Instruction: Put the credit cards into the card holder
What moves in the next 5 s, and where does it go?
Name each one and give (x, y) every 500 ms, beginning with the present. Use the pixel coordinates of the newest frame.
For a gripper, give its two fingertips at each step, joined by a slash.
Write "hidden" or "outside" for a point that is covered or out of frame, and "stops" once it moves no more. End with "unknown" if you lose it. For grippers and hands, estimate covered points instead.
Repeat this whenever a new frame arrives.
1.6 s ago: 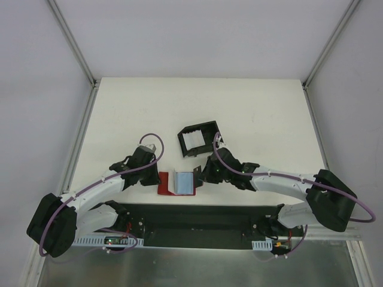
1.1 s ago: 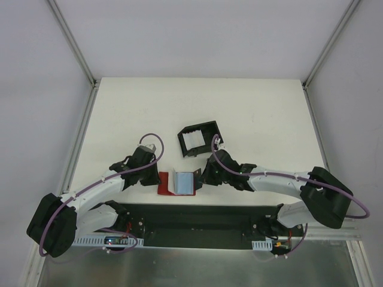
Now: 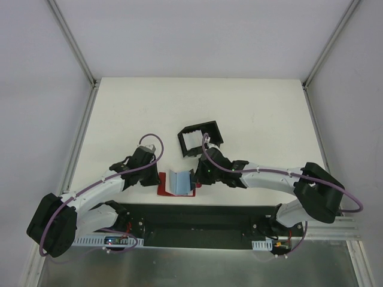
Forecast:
red card holder: (178, 184) (181, 183) (184, 182) (187, 182) stops
black credit card: (193, 180) (193, 181) (193, 182) (193, 182) (194, 180) (195, 180) (192, 180) (189, 181) (187, 182) (185, 182) (181, 182)
robot's left gripper: (160, 182)/(161, 182) (163, 182)/(164, 182) (165, 182)/(166, 182) (170, 182)/(171, 181) stops
robot's right gripper: (192, 181)/(192, 181) (183, 180)/(183, 180) (188, 183)/(188, 183) (193, 182)/(193, 182) (193, 180)/(193, 180) (195, 180)/(195, 180) (191, 181)/(191, 181) (189, 181)/(189, 181) (189, 177)/(197, 179) (184, 181)/(191, 182) (179, 182)/(185, 182)

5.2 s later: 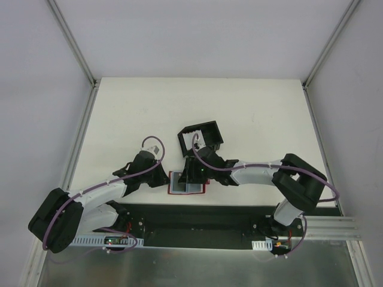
black credit card: hidden hidden hidden hidden hidden hidden (203, 134) (206, 131) (205, 139) (190, 159) (178, 168)
robot's right gripper: (179, 180)/(187, 181) (195, 148)/(209, 148) (192, 137)/(208, 136) (189, 141)/(205, 140) (191, 138)/(203, 139) (194, 138)/(202, 138) (198, 136)/(200, 137) (206, 134)/(206, 134) (207, 138)/(207, 138) (182, 167)/(182, 167) (178, 170)/(178, 170)

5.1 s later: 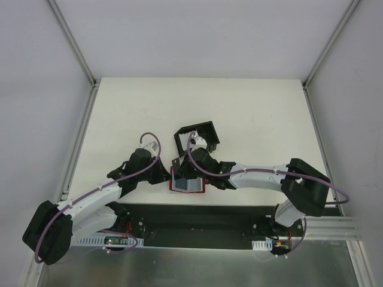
black credit card: (181, 179) (183, 180) (186, 181) (185, 181) (183, 181) (183, 181) (184, 181) (184, 181) hidden (194, 183) (194, 184)
black credit card: (177, 169) (179, 170) (182, 170) (179, 171) (176, 171) (174, 171) (175, 170) (176, 169) (181, 174) (187, 178) (190, 179)
robot's right gripper: (177, 170)/(177, 170) (178, 172)/(178, 172) (183, 172)/(183, 172) (185, 172)/(185, 172) (176, 172)/(176, 172) (177, 173)/(177, 173) (177, 171)/(177, 171) (177, 171)/(177, 171) (180, 173)/(180, 173) (187, 174)/(187, 174) (194, 178)/(194, 178)

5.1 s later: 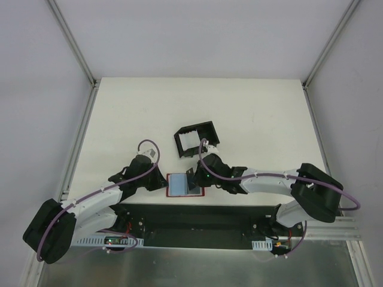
black credit card: (191, 179) (191, 181) (191, 181) (191, 182) (190, 182) (190, 183) (189, 184) (186, 184) (184, 184) (181, 183) (177, 183)
robot's right gripper: (192, 180)/(192, 180) (191, 183)/(191, 183) (189, 183)/(189, 183) (190, 182)/(190, 182) (187, 183)/(187, 183) (189, 185)/(189, 185) (189, 185)/(189, 185) (184, 185)/(184, 185) (185, 181)/(193, 182) (181, 182)/(188, 183) (178, 182)/(183, 183)

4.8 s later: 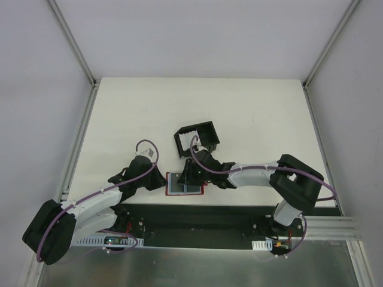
robot's right gripper: (178, 182)/(183, 182) (180, 181)/(187, 182) (183, 175)/(196, 174) (196, 158)/(211, 157) (192, 136)/(207, 135) (190, 137)/(206, 136) (188, 138)/(203, 138) (189, 140)/(200, 140) (191, 138)/(199, 137) (196, 136)/(198, 136) (203, 134)/(203, 134)

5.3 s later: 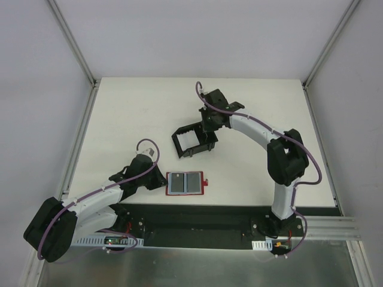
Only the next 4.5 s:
black credit card: (177, 183) (178, 183) (179, 182) (180, 182) (181, 182) (182, 182) (182, 181) (185, 181) (187, 182) (189, 182)
black credit card: (204, 130) (195, 147) (186, 164) (178, 172) (179, 177) (182, 180) (186, 179) (190, 180) stops
robot's left gripper: (168, 182)/(168, 182) (169, 183)/(169, 183) (170, 181)/(170, 181) (171, 179)/(171, 179) (171, 179)/(171, 179) (171, 179)/(171, 179) (172, 178)/(173, 178) (176, 177)/(177, 177) (175, 177)/(176, 177) (171, 180)/(172, 180)
robot's right gripper: (204, 130)/(204, 130) (219, 133)/(219, 133) (194, 169)/(194, 169) (179, 172)/(179, 172) (181, 177)/(181, 177) (182, 179)/(182, 179) (187, 174)/(187, 174) (191, 179)/(191, 179) (192, 180)/(192, 180) (190, 175)/(190, 175)

